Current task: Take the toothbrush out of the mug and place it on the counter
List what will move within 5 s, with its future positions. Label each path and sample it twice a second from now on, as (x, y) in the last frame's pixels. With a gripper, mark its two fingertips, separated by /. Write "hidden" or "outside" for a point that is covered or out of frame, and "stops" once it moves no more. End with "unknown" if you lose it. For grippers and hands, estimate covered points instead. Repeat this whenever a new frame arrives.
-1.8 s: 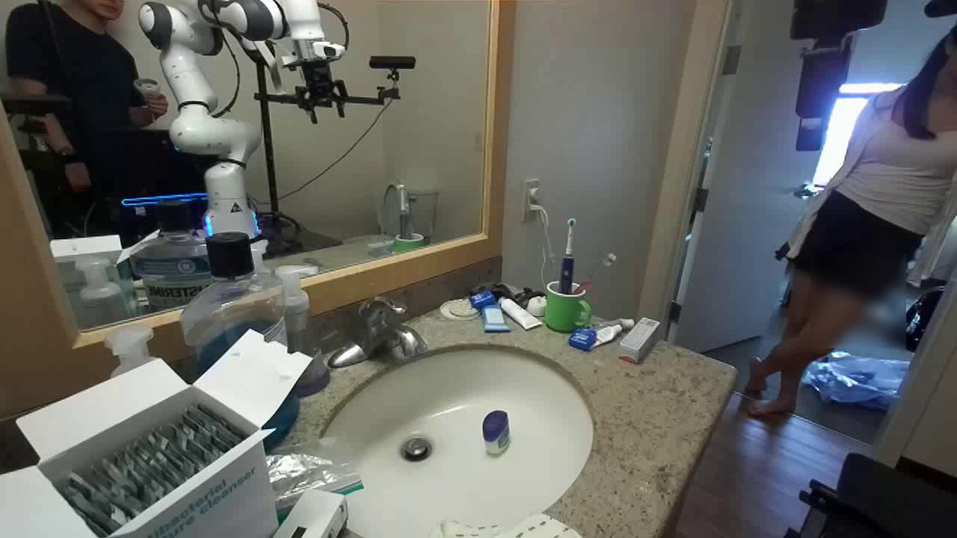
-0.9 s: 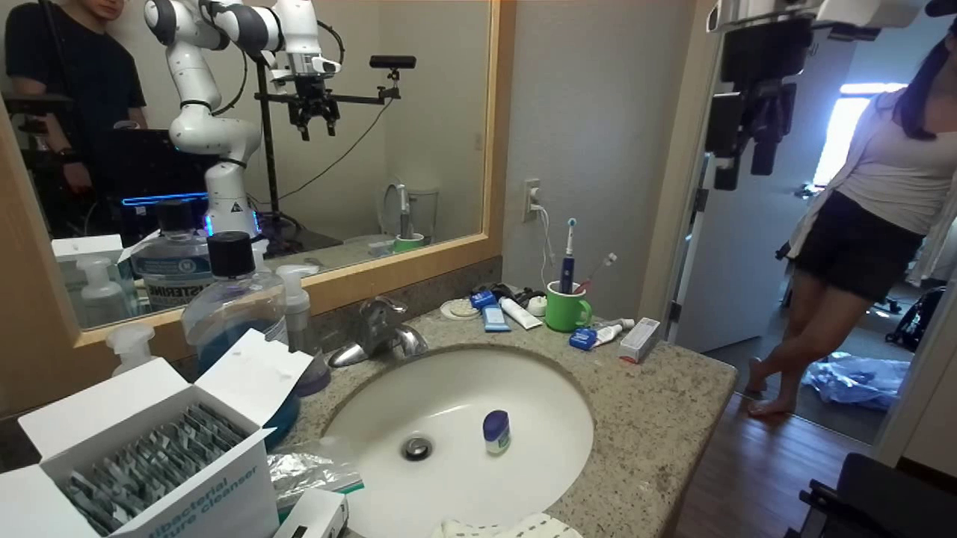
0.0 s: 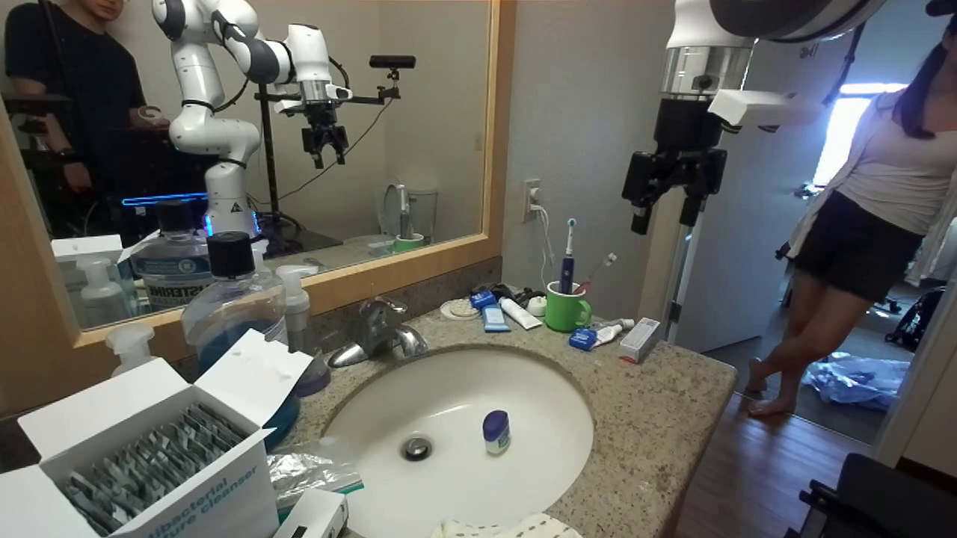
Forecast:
gripper: (683, 224)/(640, 232) (633, 220)/(586, 220) (634, 251)/(585, 256) (623, 267)/(572, 269) (597, 272)/(549, 271) (591, 271)/(544, 270) (590, 272)/(543, 268) (579, 268)/(535, 261) (577, 273)/(533, 265) (576, 274)/(534, 266) (566, 271)/(547, 268)

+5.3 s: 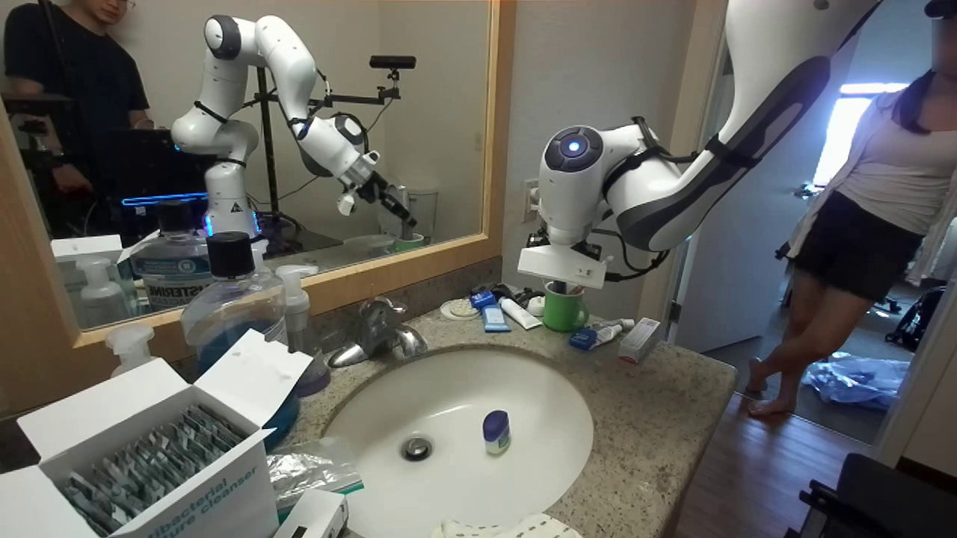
blue electric toothbrush: (562, 275) (568, 270) (566, 252) (560, 228) (575, 226) (590, 224) (597, 235) (597, 256) (601, 277) (610, 291) (608, 295)
gripper: (567, 270)/(555, 268) (577, 265)/(565, 262) (572, 247)/(560, 244) (569, 222)/(556, 219) (577, 202)/(564, 198) (597, 208)/(583, 205) (603, 214)/(587, 212) (598, 236)/(582, 235) (600, 264)/(585, 264) (617, 274)/(602, 274) (621, 276)/(606, 275)

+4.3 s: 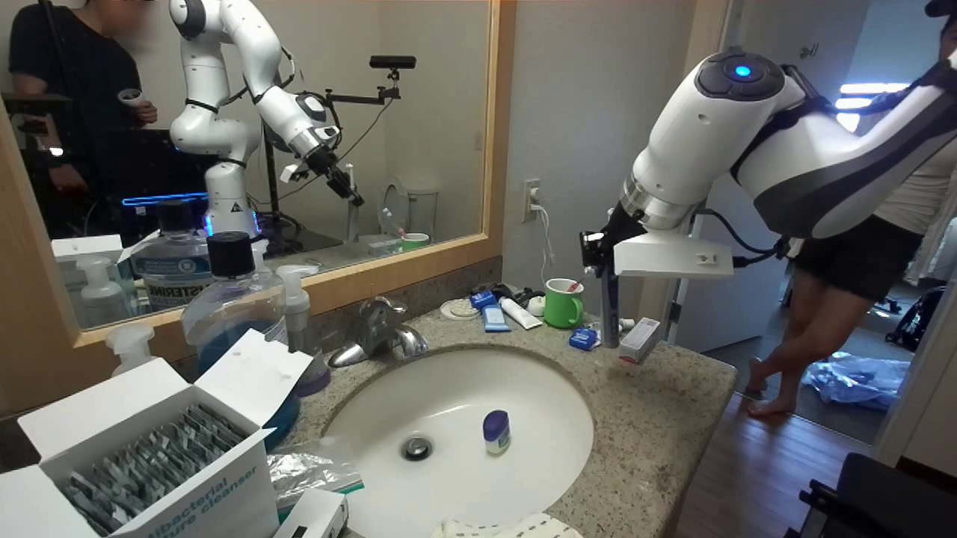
blue electric toothbrush: (610, 290) (609, 294) (607, 298) (605, 302) (595, 299) (592, 300) (584, 300) (574, 300) stops
gripper: (611, 275)/(596, 274) (623, 274)/(608, 273) (616, 284)/(601, 284) (606, 292)/(593, 292) (597, 289)/(584, 290) (593, 292)/(580, 293) (585, 292)/(573, 293) (569, 291)/(558, 292) (570, 293)/(559, 293) (569, 292)/(558, 294) (580, 294)/(552, 298)

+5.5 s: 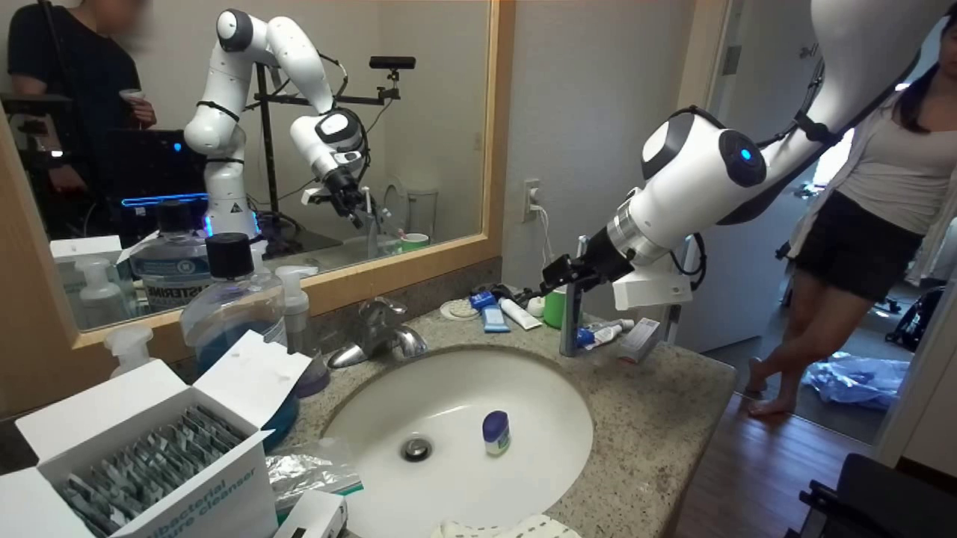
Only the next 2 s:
gripper: (583, 290)/(546, 293) (583, 278)/(546, 280) (592, 256)/(555, 257) (583, 233)/(546, 232) (583, 207)/(546, 204)

